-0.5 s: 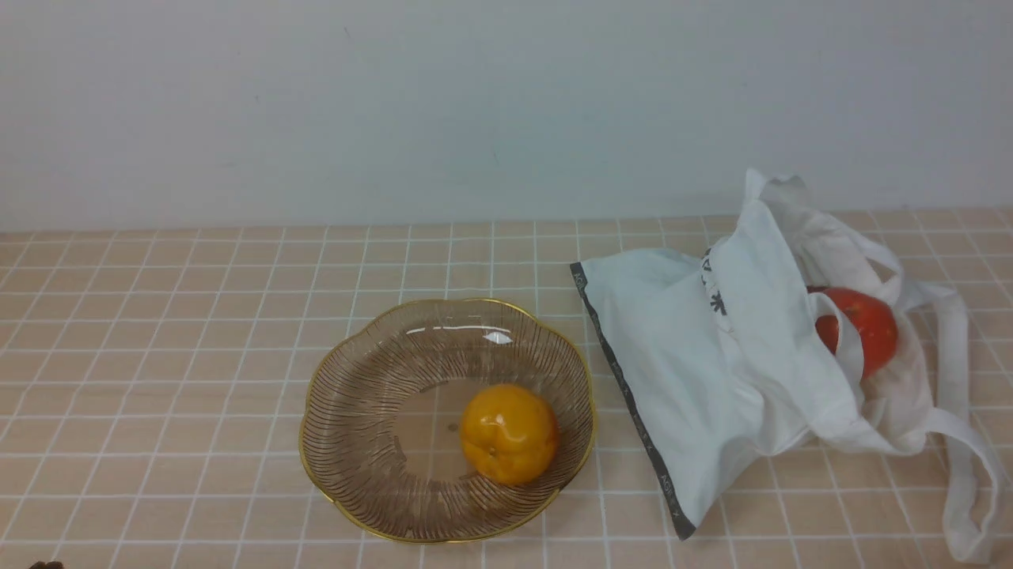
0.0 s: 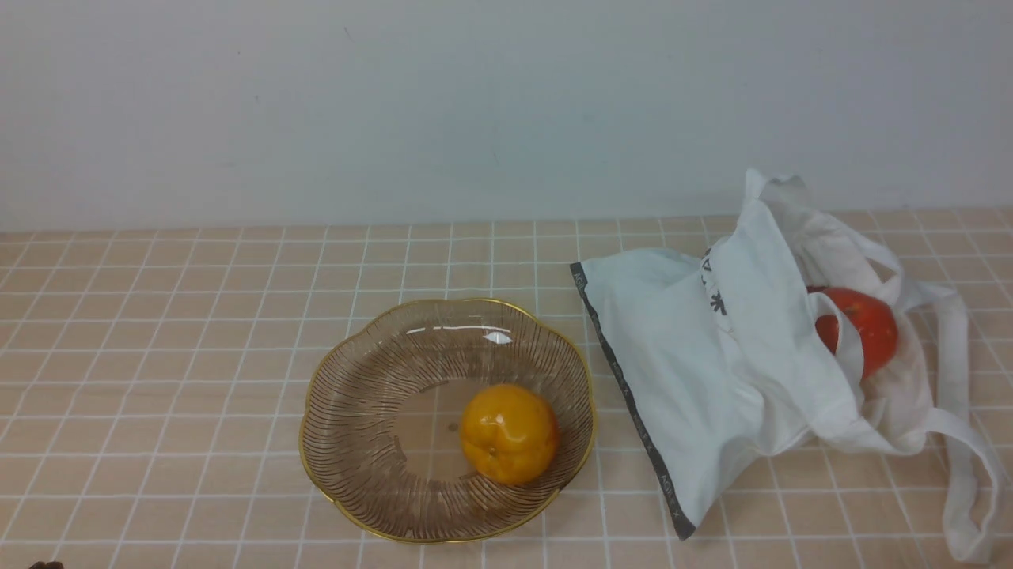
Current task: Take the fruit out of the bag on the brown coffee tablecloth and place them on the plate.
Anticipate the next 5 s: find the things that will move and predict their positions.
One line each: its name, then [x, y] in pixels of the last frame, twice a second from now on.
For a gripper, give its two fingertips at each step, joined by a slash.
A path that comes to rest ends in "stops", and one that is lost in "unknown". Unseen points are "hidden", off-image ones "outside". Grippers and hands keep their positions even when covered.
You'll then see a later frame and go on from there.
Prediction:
red tomato: [853, 332] [853, 332] [853, 332] [853, 332] [853, 332] [853, 332] [854, 335] [864, 334] [878, 298] [814, 199] [492, 331]
robot's right gripper: outside outside outside outside outside [856, 239]/[932, 252] [825, 294]/[914, 312] [818, 325]/[898, 340] [851, 277]/[933, 288] [801, 122]/[882, 136] [441, 352]/[513, 325]

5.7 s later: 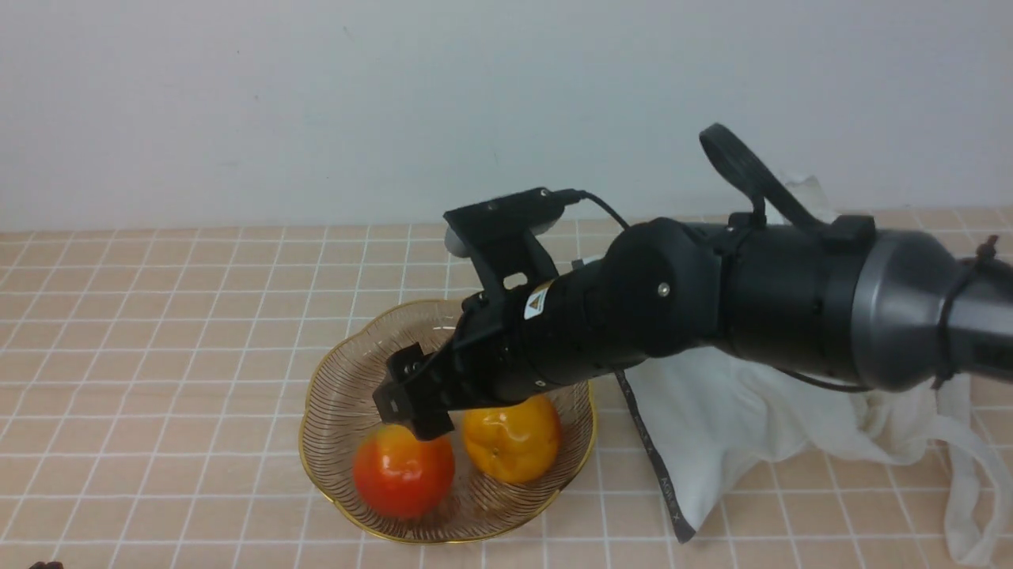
red tomato: [404, 469] [393, 403] stops
robot's right gripper: [386, 406]/[464, 367] [593, 141]/[612, 134] outside outside outside outside outside stops

